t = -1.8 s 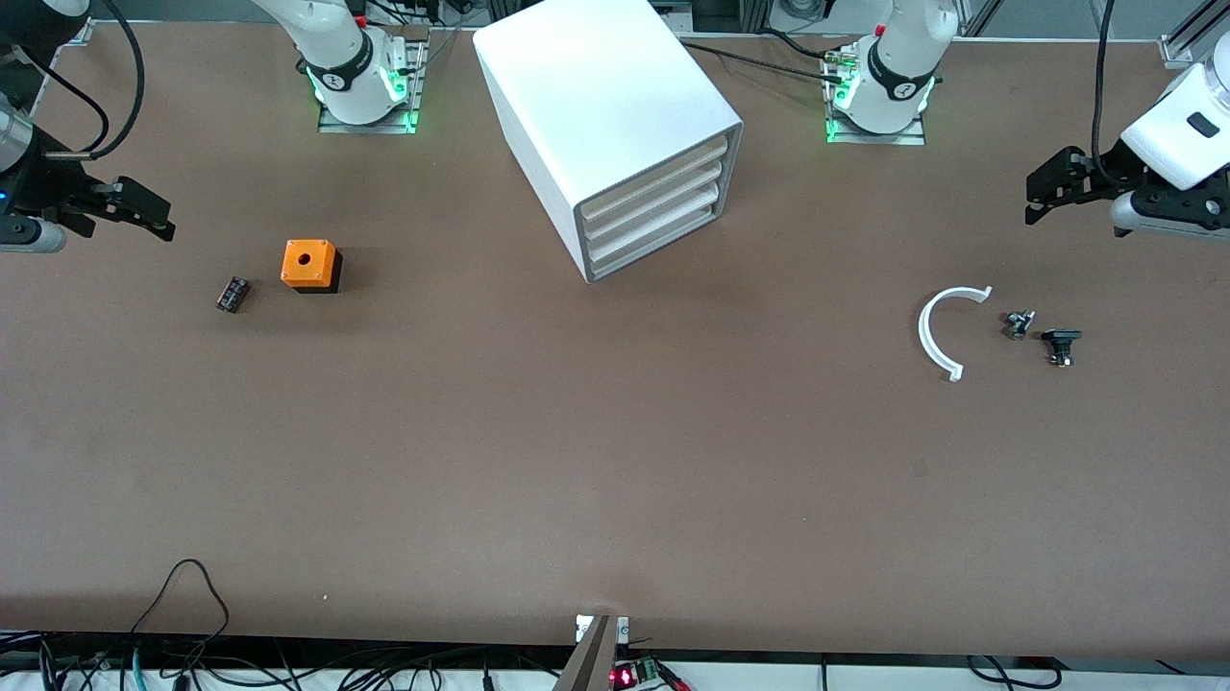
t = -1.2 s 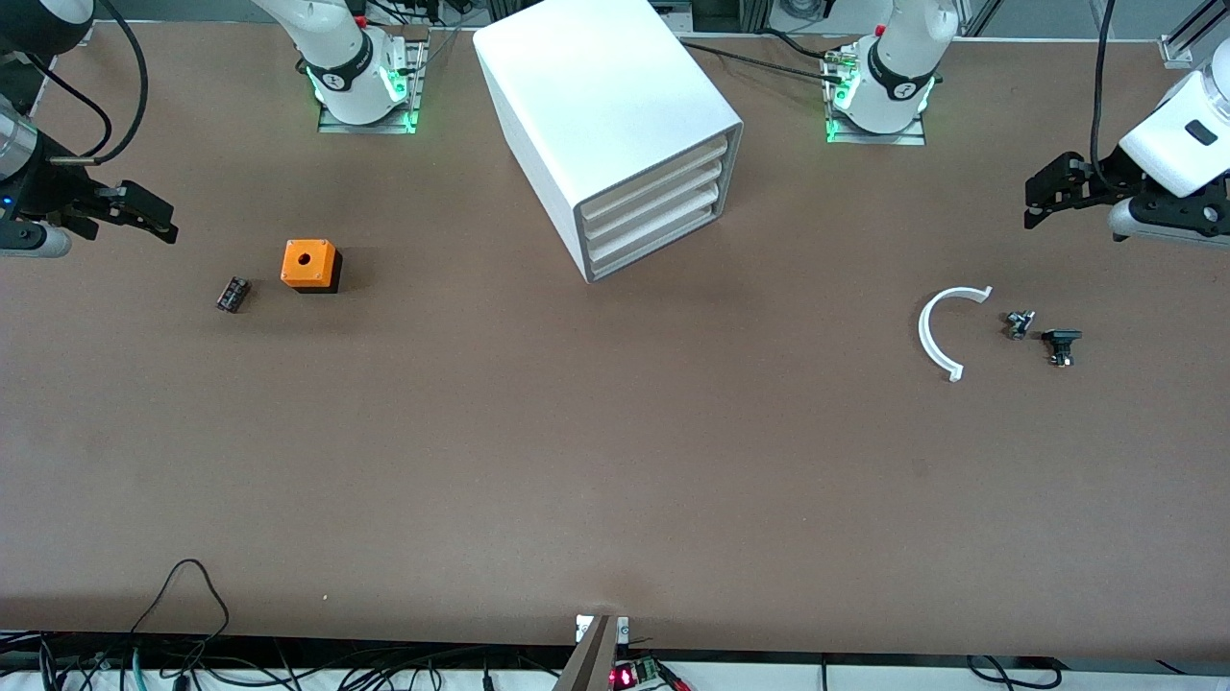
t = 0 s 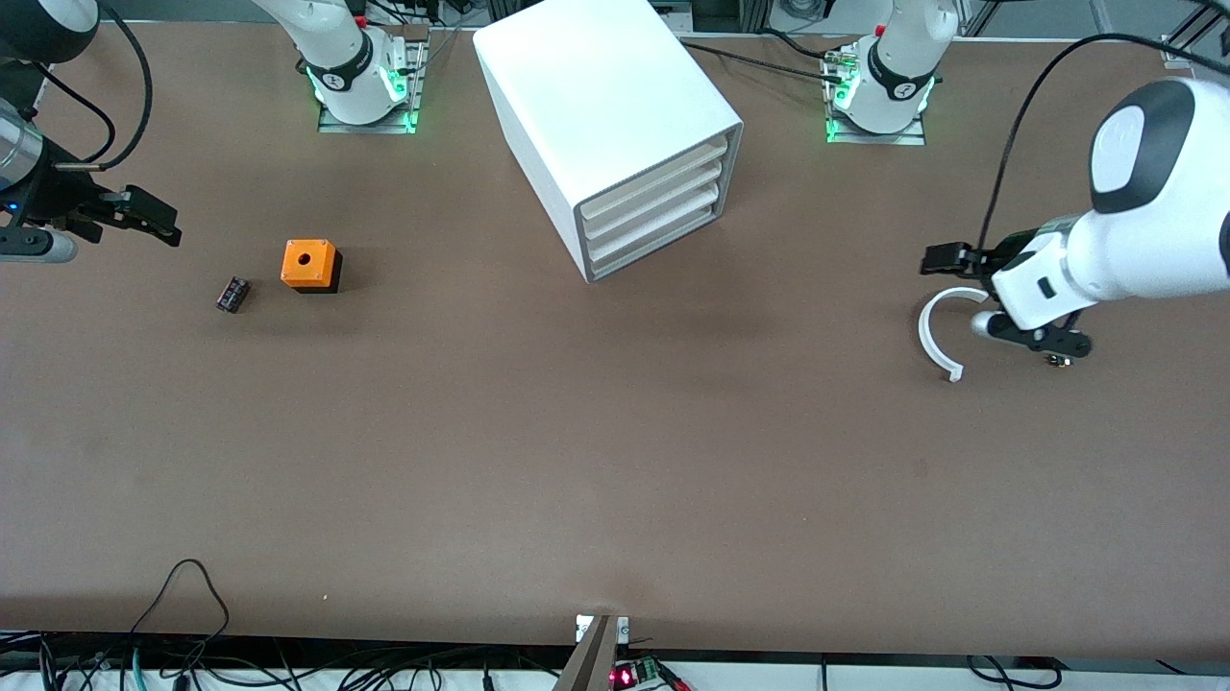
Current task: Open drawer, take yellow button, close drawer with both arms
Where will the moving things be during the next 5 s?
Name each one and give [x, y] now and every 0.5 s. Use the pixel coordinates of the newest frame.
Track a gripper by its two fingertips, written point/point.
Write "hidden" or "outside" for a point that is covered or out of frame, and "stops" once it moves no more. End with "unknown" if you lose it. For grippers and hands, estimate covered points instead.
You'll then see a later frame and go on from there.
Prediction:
white drawer: [619, 111] [619, 111] [619, 111] [619, 111] [651, 168] [682, 217] stops
yellow button with black body: hidden hidden hidden hidden [663, 198] [691, 240] [694, 246] [694, 246] [694, 246] [694, 246] hidden
robot's left gripper: [921, 266]/[979, 281] [765, 226]/[791, 241] [683, 176]/[704, 192] [664, 161]/[675, 169] [690, 206]/[695, 209] [734, 266]/[742, 271] [817, 307]/[846, 325] [972, 314]/[1026, 338] [1028, 269]/[1105, 269] stops
robot's right gripper: [102, 237]/[175, 240] [169, 269]/[240, 266] [229, 293]/[296, 285] [265, 299]/[332, 285] [274, 297]/[342, 281] [299, 300]/[364, 276] [426, 309]/[481, 265] [574, 309]/[597, 247] [629, 293]/[633, 230] [645, 283]/[634, 223] [688, 296]/[675, 240]

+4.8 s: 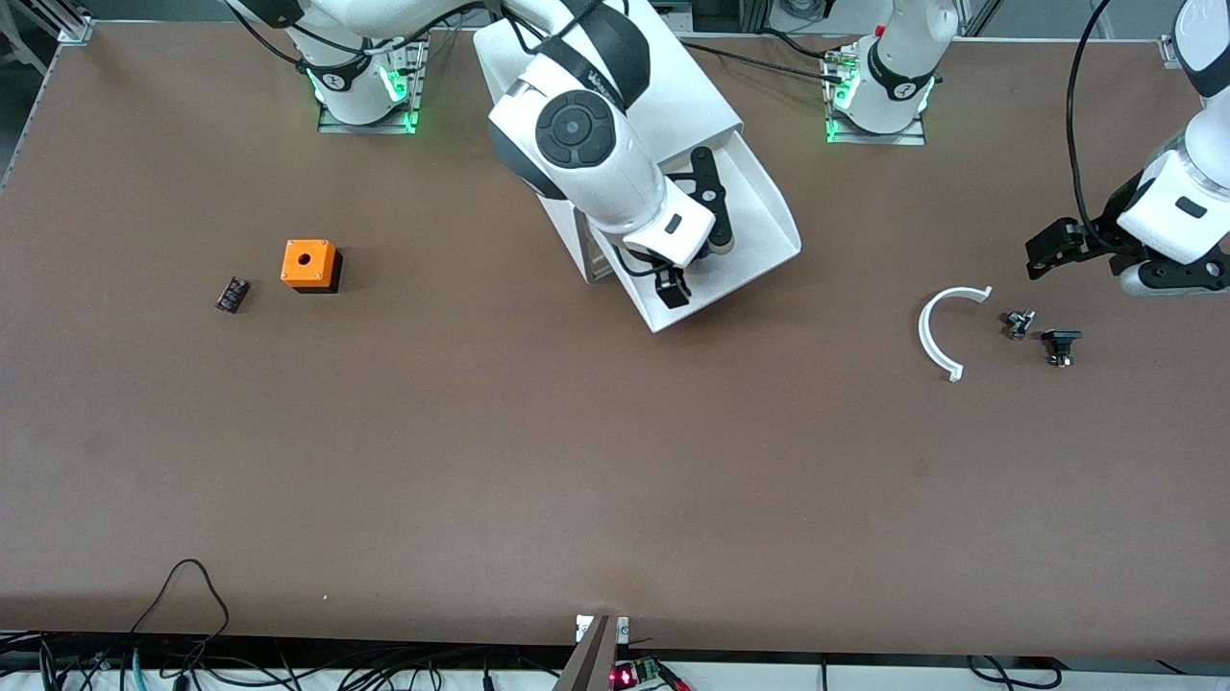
robot's left gripper: [1033, 273]/[1109, 269] [1033, 273]/[1109, 269] [1032, 274]/[1108, 270] [1035, 278]/[1111, 274] [1034, 279]/[1110, 275] [1034, 280]/[1109, 276] [1034, 280]/[1110, 276] [1035, 281]/[1111, 276] [1012, 297]/[1084, 290] [856, 356]/[913, 338] [779, 341]/[828, 319]
robot's right gripper: [682, 295]/[670, 238] [684, 292]/[671, 236] [686, 278]/[672, 223] [695, 275]/[680, 222] [700, 267]/[684, 219] [693, 259]/[684, 236] [696, 256]/[688, 234] [669, 275]/[665, 251] [580, 333]/[590, 307] [496, 364]/[517, 347] [389, 368]/[413, 357]

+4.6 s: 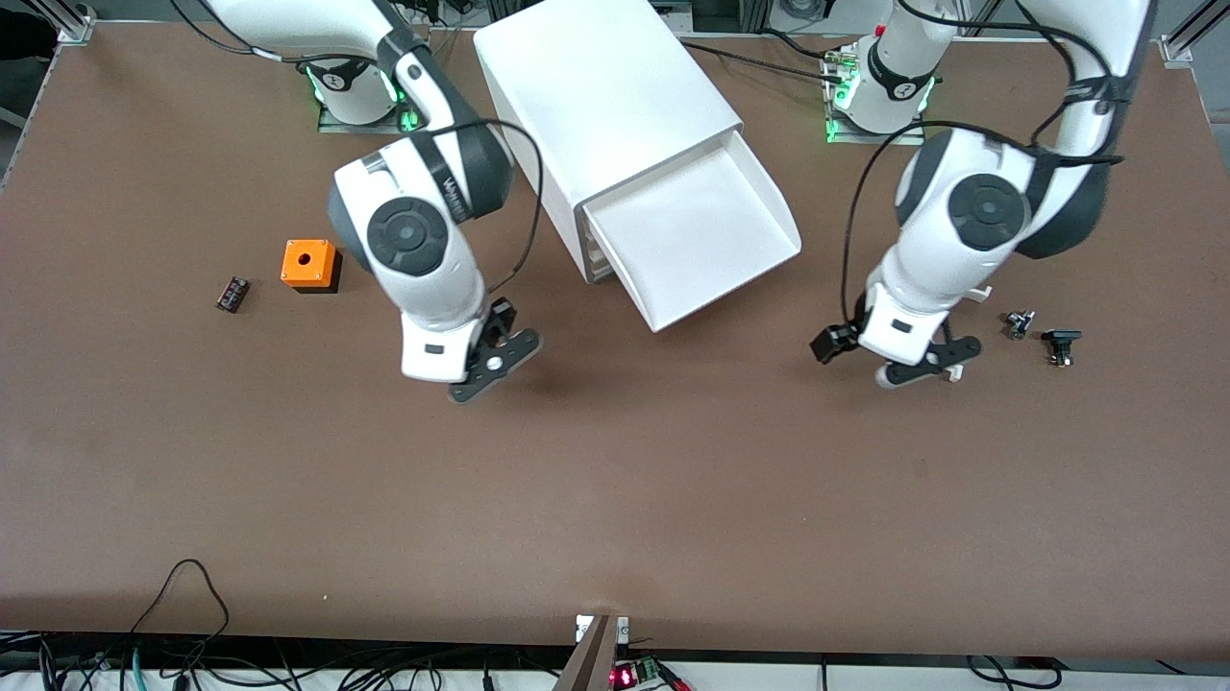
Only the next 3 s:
white drawer: [684, 221] [684, 221] [655, 174] [634, 137] [619, 111] stops
robot's left gripper: [824, 357]/[878, 338] [758, 328]/[806, 307] [701, 266]/[753, 254] [670, 221]/[723, 216] [664, 212]/[718, 209] [784, 309]/[842, 296] [956, 287]/[1033, 283]
robot's right gripper: [467, 366]/[489, 350] [352, 368]/[376, 359] [295, 358]/[318, 352] [299, 353]/[320, 344] [276, 357]/[316, 339] [275, 357]/[332, 343] [224, 294]/[296, 279]

